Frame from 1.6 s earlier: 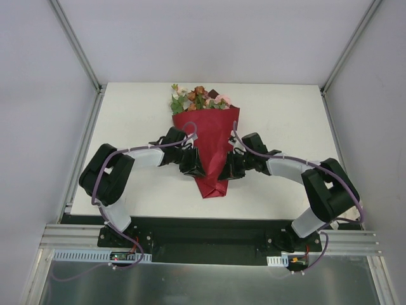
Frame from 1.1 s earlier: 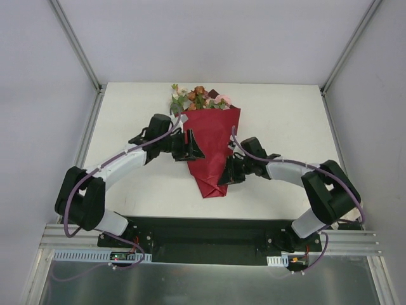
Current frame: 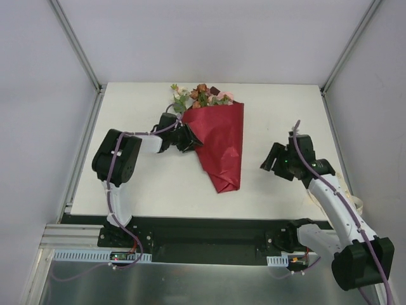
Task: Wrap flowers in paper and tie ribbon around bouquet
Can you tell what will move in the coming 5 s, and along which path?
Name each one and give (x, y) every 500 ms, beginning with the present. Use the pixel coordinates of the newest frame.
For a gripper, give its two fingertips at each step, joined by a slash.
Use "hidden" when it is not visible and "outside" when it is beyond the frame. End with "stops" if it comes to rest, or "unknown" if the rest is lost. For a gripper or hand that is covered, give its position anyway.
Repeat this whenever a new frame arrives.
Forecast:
flower bouquet in red paper: (214, 133) (249, 115) stops
cream ribbon: (334, 199) (326, 193) (325, 192) (317, 181) (275, 157) (244, 168) (242, 168) (239, 168) (234, 167) (229, 165) (228, 165)
robot's left gripper: (199, 147)/(203, 145) (249, 133)/(253, 128) (236, 147)/(245, 138) (204, 149)/(216, 146) (150, 155)/(164, 148) (153, 164)/(171, 157) (156, 165)/(177, 163) (162, 169)/(174, 165) (142, 161)/(142, 161) (123, 163)/(136, 150) (196, 135)/(209, 126)
robot's right gripper: (262, 167)/(275, 173) (318, 159)/(330, 176) (317, 156)/(326, 171) (321, 161)/(321, 161) (211, 144)/(211, 144) (229, 140)/(247, 147) (300, 153)/(315, 171) (308, 163)/(316, 183) (312, 165)/(314, 170) (309, 165)/(312, 172) (309, 114)/(321, 130)

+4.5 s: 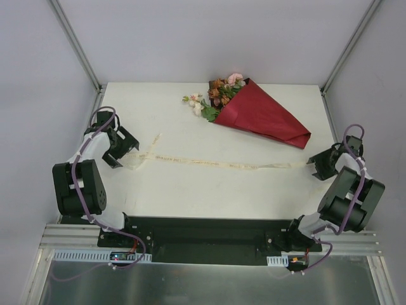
flower bouquet in red paper: (251, 113) (251, 113) (251, 113) (251, 113) (250, 112) (245, 113) (227, 118) (216, 126) (215, 140) (214, 146) (214, 147)
robot's left gripper: (122, 163)/(137, 149) (204, 136)/(217, 127) (251, 135)/(261, 121) (255, 136)/(260, 120) (261, 130)/(263, 122) (254, 128)/(254, 128) (230, 130)/(230, 130) (212, 140)/(212, 140) (205, 154)/(205, 154) (200, 160)/(201, 159) (200, 164)/(203, 162)
robot's right gripper: (308, 162)/(314, 173) (308, 114)/(321, 129) (304, 120)/(318, 134) (305, 120)/(319, 134) (308, 117)/(323, 132) (304, 123)/(318, 138) (292, 131)/(307, 145) (270, 139)/(287, 149) (267, 147)/(284, 157) (310, 166)/(321, 185) (320, 175)/(331, 193)

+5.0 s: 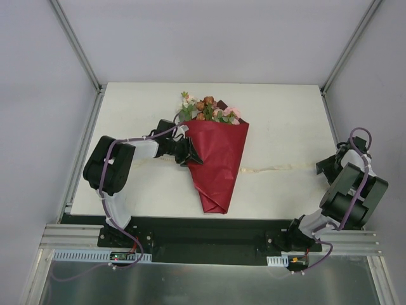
cream ribbon: (228, 167) (228, 167) (228, 167) (221, 164) (204, 158) (196, 159) (195, 161) (201, 163) (200, 157) (200, 155) (200, 154)
robot's left gripper: (201, 164)/(203, 162) (187, 158)/(194, 155) (121, 167)/(132, 153) (130, 165)/(130, 165) (135, 159)/(135, 159) (139, 160)/(139, 160) (154, 176)/(154, 176) (178, 175)/(178, 175) (204, 142)/(204, 142) (224, 129)/(224, 129) (226, 127)/(226, 127)
robot's right gripper: (320, 175)/(331, 193) (320, 176)/(329, 190) (324, 179)/(324, 179) (308, 154)/(308, 154) (228, 133)/(228, 133) (160, 139)/(160, 139) (156, 145)/(157, 145) (155, 152)/(166, 151) (226, 144)/(240, 142) (237, 154)/(250, 152) (232, 157)/(241, 154)

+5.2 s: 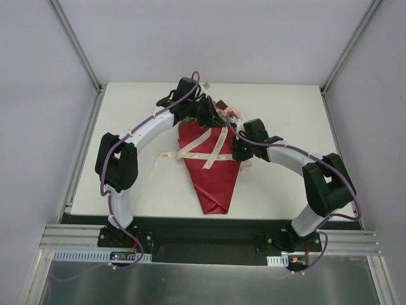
robot's left gripper: (225, 125)/(225, 125) (223, 126)/(223, 126) (233, 143)/(233, 143) (227, 157)/(230, 156) (214, 142)/(218, 140) (169, 167)/(177, 165) (153, 170)/(169, 163) (155, 158)/(173, 155) (154, 162)/(169, 162) (161, 162)/(162, 162) (149, 160)/(149, 160)
robot's right gripper: (233, 157)/(235, 156) (233, 157)/(233, 157) (231, 161)/(231, 161) (232, 157)/(232, 157) (228, 151)/(228, 151) (225, 142)/(225, 142) (226, 146)/(240, 144) (225, 155)/(235, 154) (225, 157)/(232, 157) (227, 160)/(231, 160) (236, 162)/(236, 162)

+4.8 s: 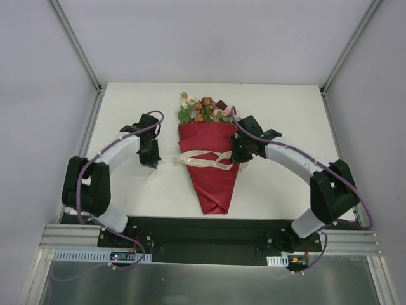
robot's left gripper: (155, 166)/(155, 166) (147, 155)/(147, 155) (146, 155)/(146, 155) (138, 161)/(139, 160) (151, 163)/(162, 149) (161, 147)/(174, 157) (174, 148)/(180, 162) (181, 156)/(182, 159) (180, 164)/(180, 164) (161, 164)/(161, 164) (133, 177)/(133, 177)
robot's right gripper: (231, 162)/(231, 162) (259, 160)/(259, 160) (268, 153)/(268, 153) (263, 153)/(263, 153) (257, 156)/(257, 156) (256, 158)/(256, 158) (256, 156)/(256, 156) (256, 156)/(256, 156) (252, 161)/(252, 161) (255, 163)/(255, 163) (277, 168)/(277, 168)

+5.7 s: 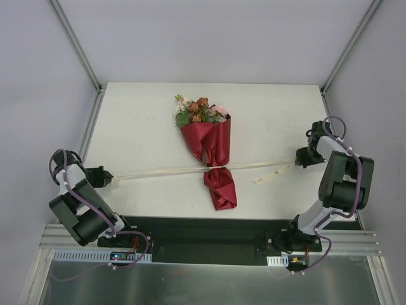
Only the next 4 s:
flower bouquet in red paper: (208, 147) (214, 146) (220, 145) (224, 144) (216, 142) (216, 141) stops
robot's left gripper: (111, 179)/(111, 179) (103, 177)/(103, 177) (142, 161)/(148, 152) (193, 168)/(202, 163) (181, 148)/(193, 139) (178, 164)/(190, 149) (186, 167)/(192, 153) (189, 157)/(189, 156) (175, 148)/(175, 148)
robot's right gripper: (299, 164)/(299, 164) (310, 163)/(310, 163) (302, 153)/(306, 158) (263, 168)/(282, 172) (234, 169)/(253, 172) (237, 157)/(251, 172) (235, 159)/(245, 174) (238, 166)/(240, 169) (250, 162)/(250, 162)

